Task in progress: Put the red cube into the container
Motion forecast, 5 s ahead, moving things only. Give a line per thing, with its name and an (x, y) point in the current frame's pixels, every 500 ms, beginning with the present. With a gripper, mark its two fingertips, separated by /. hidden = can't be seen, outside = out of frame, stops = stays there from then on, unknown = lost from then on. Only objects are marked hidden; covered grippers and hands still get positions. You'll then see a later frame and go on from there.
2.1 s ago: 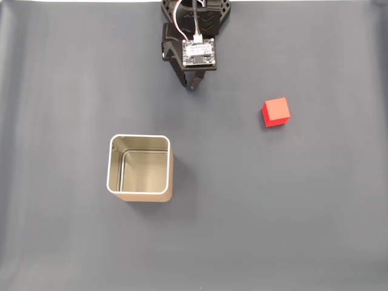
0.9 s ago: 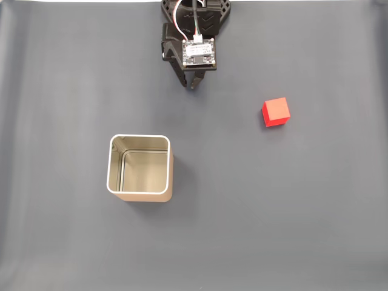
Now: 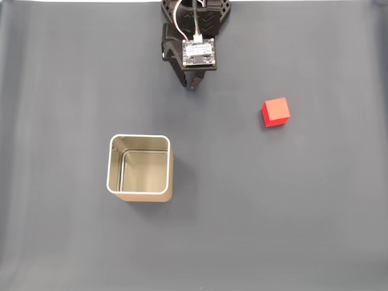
red cube: (276, 112) (276, 112) (276, 112) (276, 112) (276, 112) (276, 112) (276, 112) (276, 112) (274, 114) (251, 126) (223, 141)
gripper: (191, 77)/(191, 77) (191, 77)/(191, 77) (196, 96)/(196, 96) (216, 88)/(223, 88) (246, 84)/(284, 76) (260, 100)/(302, 91) (267, 104)/(307, 95) (268, 108)/(308, 100) (266, 112)/(283, 109) (262, 117)/(275, 115) (224, 140)/(241, 137)

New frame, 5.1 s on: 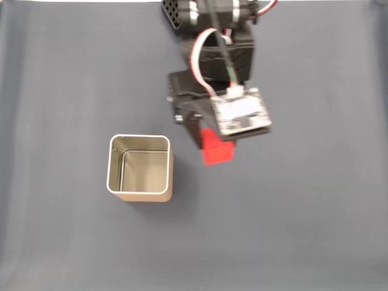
red cube: (217, 144) (163, 155) (139, 158) (137, 157) (147, 165) (146, 170) (140, 170) stops
gripper: (210, 144)/(227, 142) (144, 158)/(161, 160) (135, 157)/(151, 160) (135, 157)/(151, 159) (135, 158)/(155, 160) (133, 156)/(170, 162) (132, 153)/(179, 161) (130, 159)/(151, 163) (190, 137)/(190, 137) (194, 114)/(194, 114) (184, 110)/(184, 110)

